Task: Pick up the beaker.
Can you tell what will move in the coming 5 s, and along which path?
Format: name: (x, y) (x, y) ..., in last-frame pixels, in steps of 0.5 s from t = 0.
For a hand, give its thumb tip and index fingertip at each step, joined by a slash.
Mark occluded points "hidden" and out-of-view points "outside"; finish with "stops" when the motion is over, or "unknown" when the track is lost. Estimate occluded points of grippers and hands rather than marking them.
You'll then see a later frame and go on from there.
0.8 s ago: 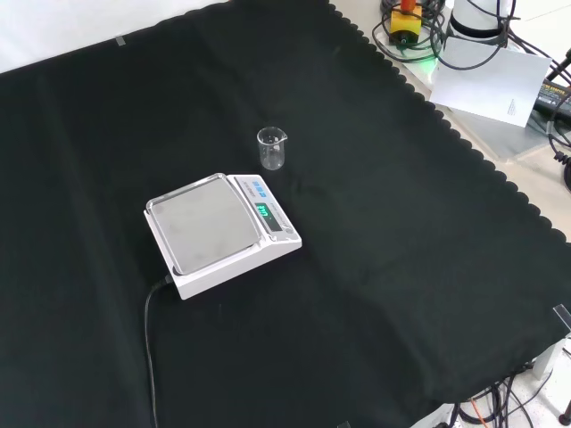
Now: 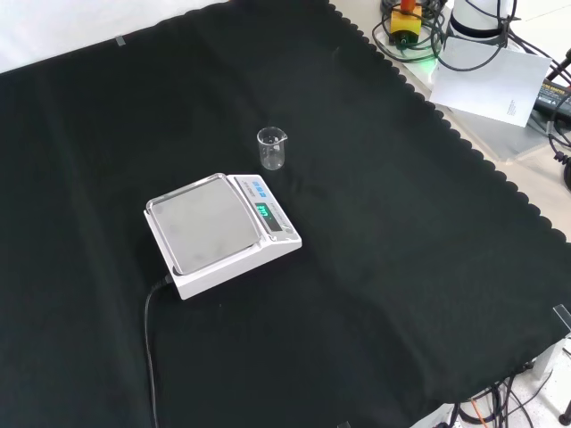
white five-fingered robot hand: outside outside outside (294, 13)/(236, 2) (291, 53)/(234, 45) (285, 81)/(228, 78) (287, 97)/(232, 98) (287, 111)/(232, 114) (291, 125)/(229, 130) (302, 134)/(230, 144) (312, 141)/(235, 153)

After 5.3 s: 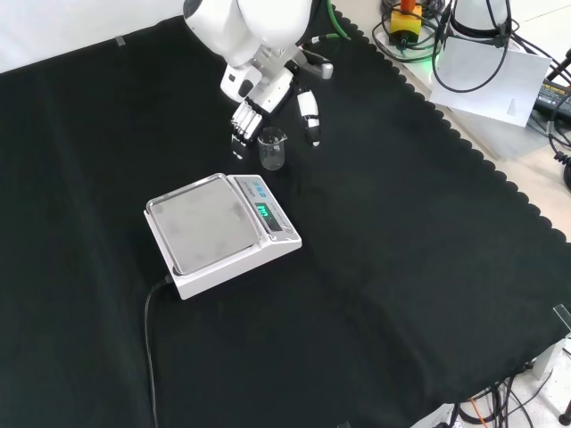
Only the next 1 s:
white five-fingered robot hand: (316, 146)/(240, 159) (310, 152)/(256, 169) (296, 147)/(260, 158)

